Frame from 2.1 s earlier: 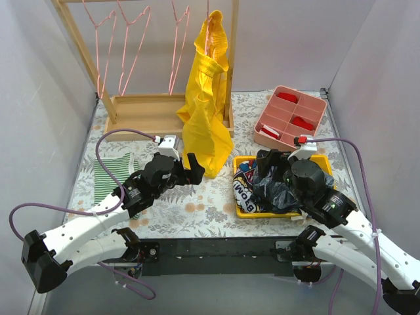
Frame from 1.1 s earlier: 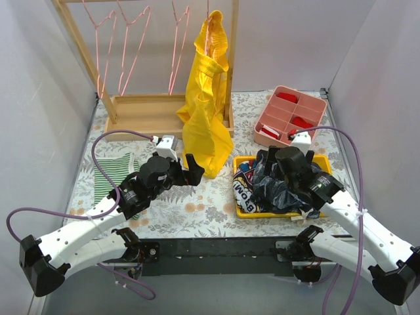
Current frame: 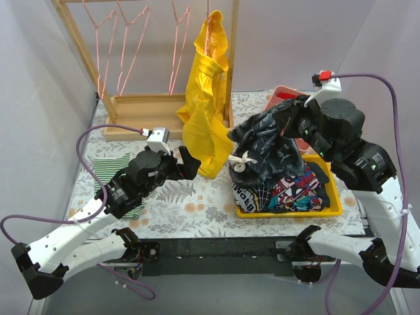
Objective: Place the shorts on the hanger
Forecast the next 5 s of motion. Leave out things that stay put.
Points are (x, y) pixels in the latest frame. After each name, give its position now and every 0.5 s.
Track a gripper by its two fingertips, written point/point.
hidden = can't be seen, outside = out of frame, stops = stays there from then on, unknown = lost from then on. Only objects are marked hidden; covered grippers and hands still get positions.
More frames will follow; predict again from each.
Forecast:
dark leaf-print shorts: (269, 146) (230, 150) (222, 172) (226, 172) (225, 171) (222, 168) (229, 171) (231, 175) (231, 177) stops
robot's left gripper: (177, 159)/(200, 161) (176, 155)/(193, 162) (200, 187)/(205, 189) (219, 203)/(229, 208) (210, 185)/(225, 188) (222, 155)/(223, 155) (204, 173)/(214, 180) (202, 187)/(208, 188) (203, 182)/(211, 181) (201, 181)/(209, 179) (207, 182)/(217, 180)
robot's right gripper: (275, 113)/(275, 113) (233, 124)/(233, 124) (245, 165)/(266, 161) (251, 188)/(268, 184) (249, 181)/(250, 181) (240, 142)/(240, 142) (238, 130)/(238, 130) (255, 147)/(255, 147) (265, 155)/(265, 155) (266, 156)/(266, 156) (269, 159)/(269, 159)

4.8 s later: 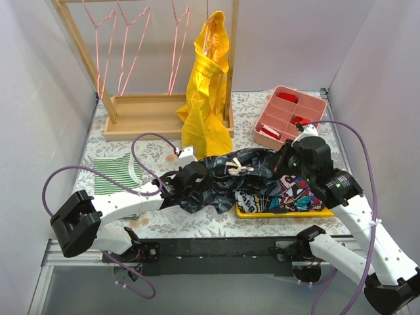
dark leaf-print shorts: (231, 180) (231, 180) (231, 180) (231, 180) (224, 172) (216, 173) (215, 178) (212, 173) (195, 161) (189, 186) (189, 203)
robot's left gripper: (202, 181)/(211, 179) (205, 184)/(218, 181) (204, 182)/(214, 179) (207, 187)/(214, 185) (204, 167)/(205, 166) (190, 133)/(192, 133) (205, 142)/(206, 142) (206, 134)/(208, 135) (160, 117)/(162, 118) (157, 126)/(159, 126) (190, 156)/(192, 156)
robot's right gripper: (269, 159)/(269, 159) (270, 160)/(270, 160) (271, 161)/(271, 161) (271, 161)/(271, 161) (266, 160)/(270, 160) (228, 157)/(245, 152) (199, 208)/(220, 196) (192, 198)/(213, 193) (184, 161)/(184, 161) (227, 147)/(227, 147) (232, 174)/(244, 172)

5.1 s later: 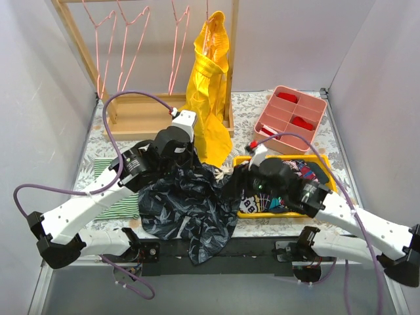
dark leaf-print shorts: (189, 205) (190, 200) (193, 198) (198, 200) (204, 201) (202, 204) stops
robot's left gripper: (193, 154)/(194, 154) (197, 139)/(198, 139) (193, 140)/(195, 140) (182, 151)/(184, 152) (183, 185)/(184, 185) (184, 189)/(199, 189) (168, 144)/(186, 144) (162, 58)/(179, 56) (170, 55)/(182, 56) (175, 61)/(181, 62) (176, 58)/(177, 58)
robot's right gripper: (222, 186)/(235, 182) (221, 196)/(235, 192) (235, 184)/(241, 184) (256, 160)/(256, 160) (270, 157)/(270, 157) (259, 175)/(259, 175) (256, 168)/(256, 168) (254, 169)/(254, 169) stops

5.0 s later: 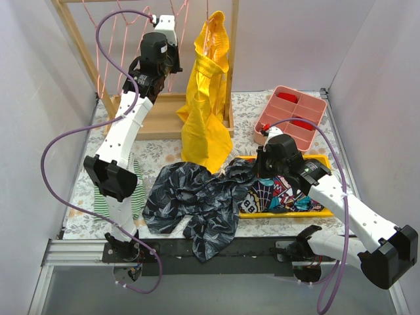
dark leaf-print shorts: (202, 204) (202, 204) (202, 204) (202, 204) (202, 204) (202, 204) (202, 204) (202, 204) (202, 204) (205, 201) (211, 189)
pink wire hanger: (178, 39) (169, 43) (159, 64) (148, 117) (185, 161) (198, 175) (203, 175) (203, 175) (205, 176) (207, 171) (200, 163)
robot's left gripper: (175, 57)/(177, 57) (170, 61)/(171, 61) (158, 80)/(160, 80) (143, 143)/(144, 143) (171, 185)/(172, 186) (183, 195)/(183, 196) (189, 195)/(190, 196) (188, 194)/(189, 195) (191, 195)/(192, 196) (199, 187)/(200, 188) (199, 180)/(200, 181)
robot's right gripper: (253, 169)/(253, 169) (252, 169)/(252, 169) (252, 169)/(252, 169) (255, 169)/(255, 169) (261, 169)/(261, 169) (262, 165)/(262, 165) (261, 165)/(261, 165) (261, 163)/(261, 163) (260, 162)/(260, 162) (243, 152)/(243, 152) (214, 151)/(214, 151)

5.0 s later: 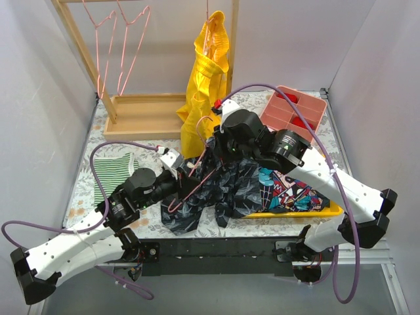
dark leaf-print shorts: (211, 189) (215, 178) (218, 172) (218, 175) (218, 179) (219, 180) (220, 182) stops
pink wire hanger: (199, 163) (203, 159) (207, 157) (212, 159) (217, 161) (223, 163) (227, 168) (229, 176) stops
robot's left gripper: (199, 179)/(200, 180) (205, 172)/(206, 172) (208, 171)/(209, 172) (213, 175)/(214, 176) (216, 177)/(218, 178) (219, 180)/(220, 181) (222, 182)/(223, 183) (219, 176)/(230, 183) (193, 187)/(203, 186) (192, 196)/(196, 196) (195, 193)/(201, 192)
robot's right gripper: (214, 151)/(214, 151) (225, 180)/(234, 176) (215, 180)/(226, 175) (211, 145)/(226, 135) (207, 141)/(221, 129) (219, 150)/(228, 142) (227, 142)/(227, 142) (232, 151)/(232, 151) stops

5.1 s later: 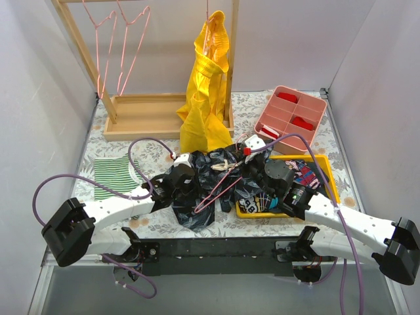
dark leaf-print shorts: (218, 184) (218, 184) (218, 183) (219, 182) (220, 176) (216, 169) (211, 171) (209, 178) (205, 182) stops
pink wire hanger: (231, 175) (232, 173) (235, 164) (238, 151) (238, 141) (234, 129) (227, 128) (221, 139) (215, 145) (212, 147) (211, 148)
robot's left gripper: (196, 191)/(202, 190) (197, 189)/(198, 189) (191, 191)/(192, 191) (187, 188)/(189, 188) (188, 175)/(189, 175) (195, 148)/(197, 148) (187, 142)/(201, 145) (163, 167)/(177, 179) (172, 175)/(183, 185) (178, 184)/(180, 186) (175, 187)/(176, 188)
robot's right gripper: (234, 150)/(234, 150) (234, 150)/(234, 150) (241, 140)/(241, 140) (245, 127)/(245, 127) (245, 117)/(245, 117) (228, 100)/(228, 100) (221, 102)/(221, 102) (213, 111)/(213, 111) (200, 123)/(200, 123) (200, 122)/(200, 122) (193, 129)/(198, 125)

